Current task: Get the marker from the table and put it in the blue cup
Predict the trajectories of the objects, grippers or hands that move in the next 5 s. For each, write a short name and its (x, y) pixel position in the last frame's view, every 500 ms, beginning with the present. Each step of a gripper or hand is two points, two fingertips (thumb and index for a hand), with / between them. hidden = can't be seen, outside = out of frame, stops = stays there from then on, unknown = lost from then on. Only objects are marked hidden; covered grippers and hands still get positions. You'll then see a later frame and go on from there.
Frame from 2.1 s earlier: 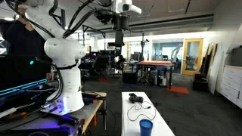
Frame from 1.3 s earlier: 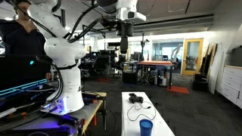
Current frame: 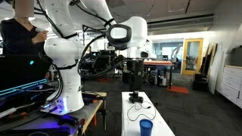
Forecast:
hand on the left: (44, 32)/(48, 32) (52, 34)/(55, 34) outside outside outside outside outside outside outside outside outside
hand on the right: (47, 76)/(48, 79) (48, 76)/(49, 79) (50, 75)/(50, 78) (52, 75)/(52, 78) (54, 75)/(53, 78) (54, 75)/(54, 78) (55, 75)/(54, 78) (55, 74)/(55, 77) outside outside outside
gripper: (136, 98)/(132, 92) (145, 106)/(139, 99) (158, 115)/(149, 106) (166, 127)/(155, 116) (167, 134)/(157, 123) outside/(156, 127) outside/(159, 129) outside/(156, 132) outside/(152, 134) outside outside

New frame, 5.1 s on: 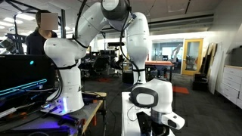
grey marker with orange cap: hidden hidden hidden hidden hidden hidden hidden (181, 123) (180, 116) (176, 106) (168, 98)
gripper: outside outside outside outside outside outside (193, 134)/(190, 132) (198, 121)/(195, 119) (196, 112)/(194, 111) (193, 101)/(191, 100) (181, 91)/(181, 90)

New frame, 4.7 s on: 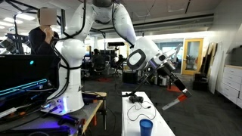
grey marker with orange cap: (175, 102) (165, 96) (158, 93) (153, 91) (151, 91) (149, 94) (149, 99) (156, 105) (161, 111) stops
hand on the left: (48, 28)/(51, 29) (45, 29)/(49, 30) (45, 30)/(49, 31) (45, 31)/(49, 32) (46, 33)/(50, 34) outside outside outside (54, 39)/(57, 40) stops
gripper: (189, 96)/(188, 95) (177, 89)/(177, 88) (168, 86)/(169, 86) (163, 83)/(163, 83) (160, 82)/(160, 82) (157, 85)/(158, 85) (156, 90)/(158, 90) (164, 97)/(166, 96) (169, 105)/(171, 104) (171, 105)/(173, 104) (169, 106)/(171, 105)

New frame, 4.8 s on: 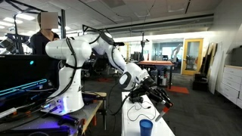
grey marker with orange cap: (163, 113) (160, 111) (157, 109) (154, 109) (150, 110) (149, 111) (149, 114) (150, 126) (147, 128) stops
hand on the left: (54, 38)/(58, 39) (54, 37)/(57, 38) (54, 36)/(57, 37) outside outside outside outside outside (52, 34)/(55, 35) (51, 29)/(55, 30) (51, 24)/(54, 25)
gripper: (170, 106)/(172, 105) (167, 105)/(169, 104) (164, 101)/(166, 100) (161, 102)/(163, 101) (157, 104)/(159, 103) (155, 106)/(157, 105) (158, 106)/(159, 106) (157, 107)/(160, 106) (156, 104)/(163, 101) (158, 91)/(166, 89) (160, 78)/(167, 78)

